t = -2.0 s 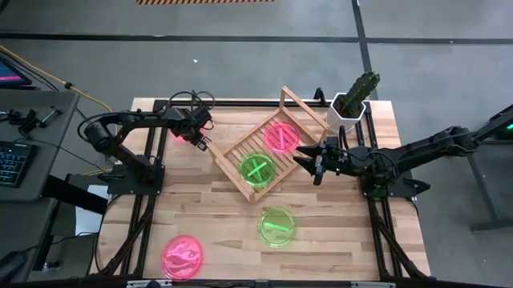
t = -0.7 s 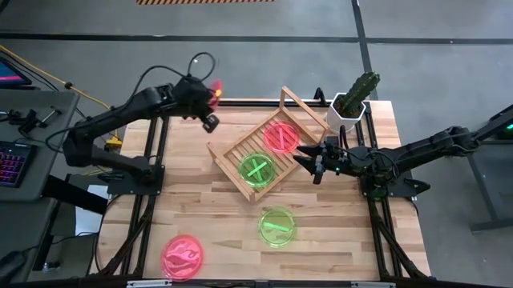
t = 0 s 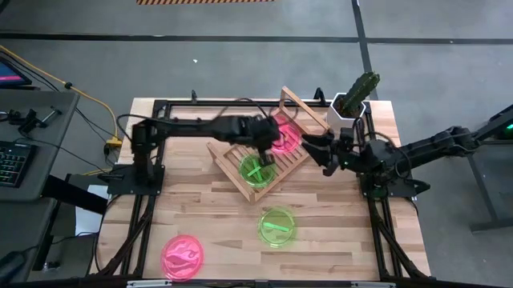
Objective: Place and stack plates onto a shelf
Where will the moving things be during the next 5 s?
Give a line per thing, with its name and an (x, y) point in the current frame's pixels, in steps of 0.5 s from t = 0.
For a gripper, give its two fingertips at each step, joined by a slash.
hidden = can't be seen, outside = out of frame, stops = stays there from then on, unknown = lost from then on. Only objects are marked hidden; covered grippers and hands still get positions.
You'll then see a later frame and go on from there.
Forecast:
robot's left gripper: (270, 142)/(270, 142) (285, 148)/(285, 148) (281, 151)/(281, 151) (278, 147)/(278, 147) (276, 143)/(277, 150) (266, 126)/(269, 134) (235, 130)/(236, 137) (220, 124)/(221, 131) (220, 125)/(221, 132) (221, 130)/(221, 138) (205, 203)/(201, 210)

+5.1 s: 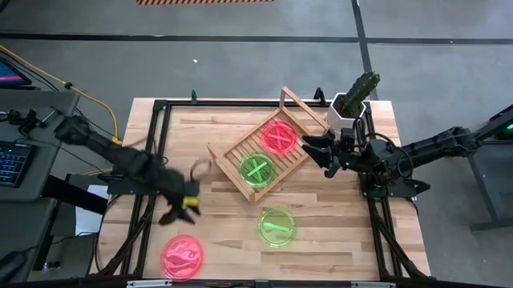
pink translucent plate: (182, 257) (182, 257) (182, 257) (182, 257) (189, 246) (198, 227) (205, 224) (236, 191) (260, 163) (281, 138) (279, 137)
robot's left gripper: (199, 215)/(195, 223) (199, 233)/(194, 241) (197, 236)/(192, 244) (197, 237)/(192, 244) (198, 229)/(198, 229) (201, 206)/(201, 206) (206, 201)/(206, 201) (230, 170)/(230, 170) (254, 123)/(254, 123) (270, 123)/(270, 123) (268, 121)/(268, 121)

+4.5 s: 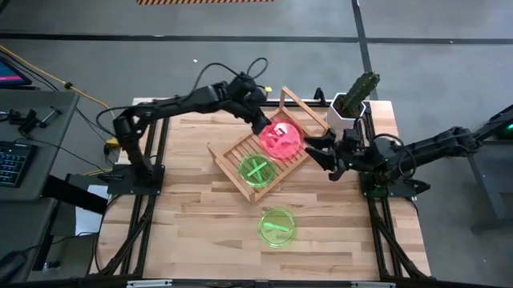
robot's left gripper: (270, 123)/(270, 123) (268, 121)/(268, 121) (266, 122)/(266, 122) (268, 123)/(269, 123) (266, 119)/(272, 124) (276, 109)/(280, 116) (233, 122)/(232, 132) (207, 118)/(206, 128) stops
robot's right gripper: (305, 148)/(304, 140) (309, 147)/(307, 138) (308, 148)/(307, 139) (308, 148)/(306, 139) (308, 148)/(307, 139) (308, 147)/(307, 138) (308, 147)/(307, 139) (294, 171)/(295, 163) (297, 227)/(304, 220) (294, 222)/(301, 219) (290, 223)/(298, 220)

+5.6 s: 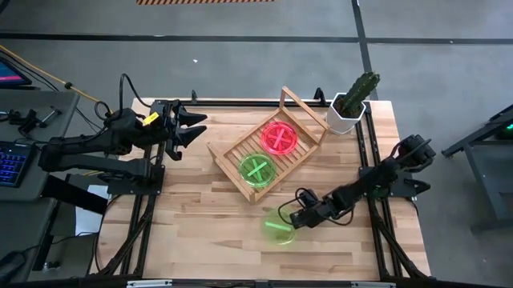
green translucent plate: (279, 226) (282, 225) (286, 224) (289, 223) (289, 223) (286, 223) (294, 221) (283, 187) (269, 167) (261, 168) (257, 169)
robot's right gripper: (298, 218)/(298, 218) (313, 211)/(313, 211) (307, 197)/(307, 197) (303, 210)/(307, 207) (295, 211)/(302, 207) (299, 208)/(300, 207) (307, 210)/(307, 210) (298, 179)/(298, 179) (284, 157)/(284, 157) (276, 163)/(276, 163) (271, 162)/(277, 162)

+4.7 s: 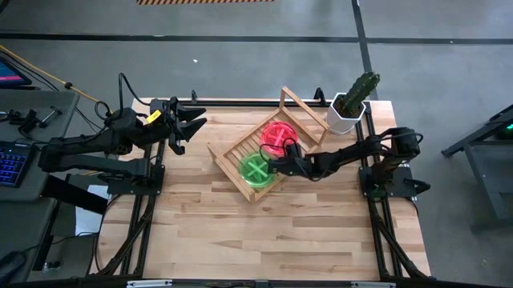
robot's left gripper: (206, 110)/(206, 118) (206, 110)/(206, 118) (201, 115)/(202, 123) (202, 139)/(202, 139) (198, 154)/(198, 154) stops
robot's right gripper: (275, 162)/(275, 162) (272, 165)/(280, 161) (304, 169)/(310, 162) (318, 160)/(318, 159) (315, 161)/(315, 161) (322, 164)/(322, 164) (328, 177)/(328, 177) (333, 156)/(333, 156) (327, 154)/(327, 154) (325, 160)/(325, 160) (321, 162)/(321, 162)

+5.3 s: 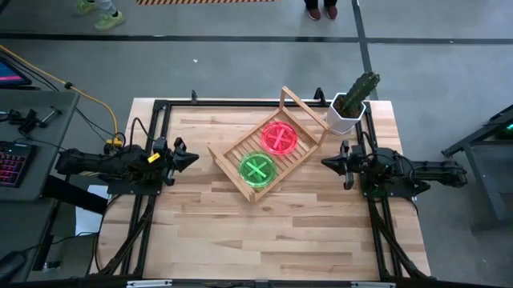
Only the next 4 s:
robot's left gripper: (199, 157)/(199, 157) (199, 158)/(199, 158) (198, 158)/(198, 158) (201, 161)/(201, 161) (202, 172)/(202, 172) stops

